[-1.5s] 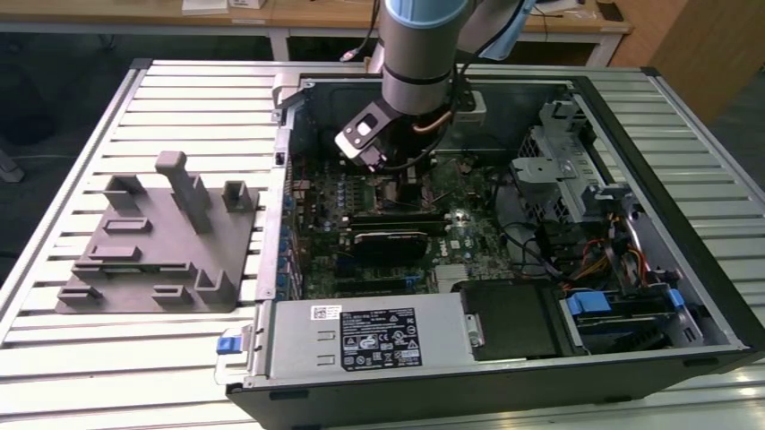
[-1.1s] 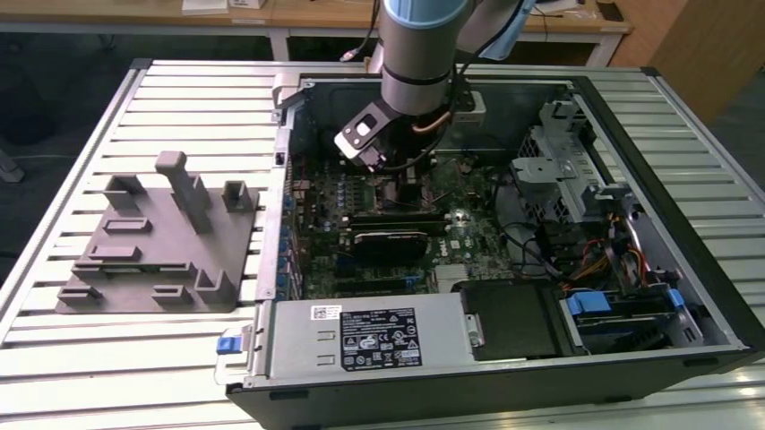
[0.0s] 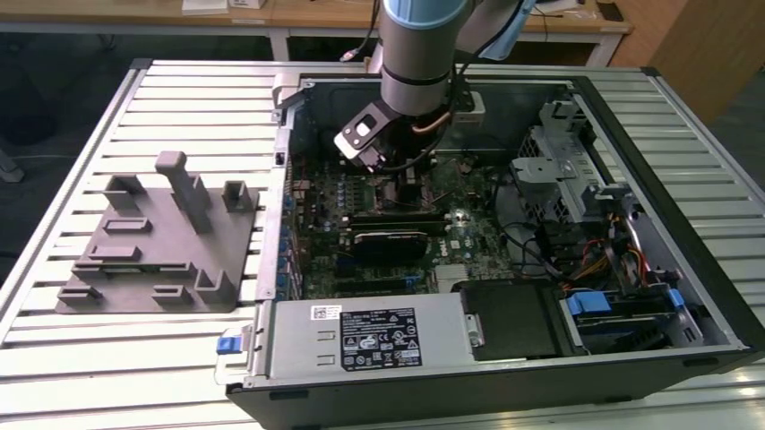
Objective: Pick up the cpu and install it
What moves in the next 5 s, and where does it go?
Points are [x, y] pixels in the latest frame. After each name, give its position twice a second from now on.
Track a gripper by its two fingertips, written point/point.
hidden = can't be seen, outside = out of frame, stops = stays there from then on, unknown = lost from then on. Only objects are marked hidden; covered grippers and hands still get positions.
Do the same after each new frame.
gripper: [400, 210]/[398, 188] [400, 210]/[398, 188] [400, 210]/[398, 185] [401, 206]/[398, 181] [401, 206]/[398, 180] [401, 204]/[399, 183] [400, 199]/[399, 189] [400, 194]/[400, 194] [400, 194]/[400, 194] [400, 193]/[400, 192] [402, 185]/[402, 185]

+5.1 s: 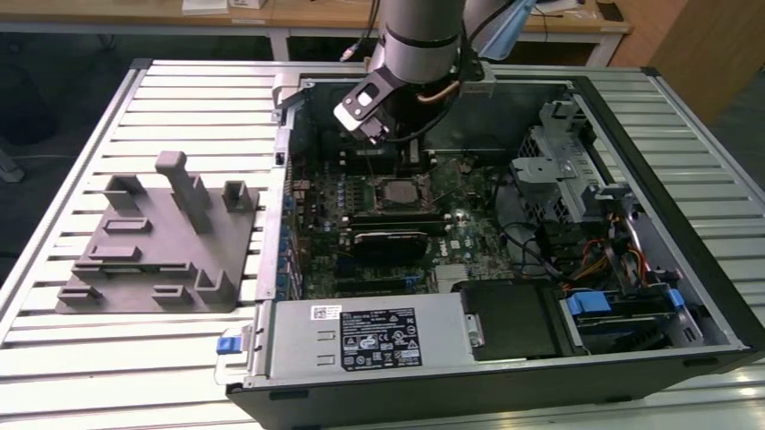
gripper: [402, 183]/[402, 183] [403, 178]/[403, 178] [403, 178]/[403, 178] [403, 178]/[403, 177] [403, 178]/[403, 177] [403, 176]/[403, 176] [404, 173]/[404, 173] [404, 170]/[404, 170] [404, 169]/[404, 169] [407, 169]/[407, 169] [413, 169]/[413, 169]

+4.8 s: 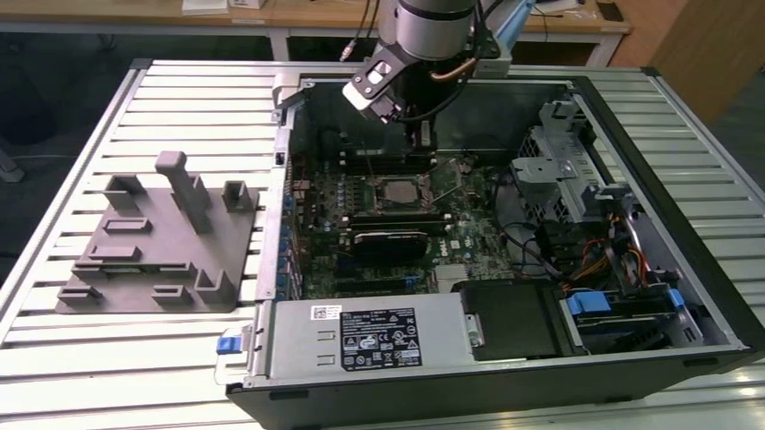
gripper: [410, 169]/[410, 169] [418, 169]/[418, 169] [429, 169]/[429, 168] [440, 168]/[440, 168] [450, 168]/[450, 168] [461, 168]/[461, 168] [472, 168]/[472, 168] [475, 168]/[475, 168] [474, 171]/[474, 171] [473, 175]/[473, 175] [471, 179]/[471, 179]

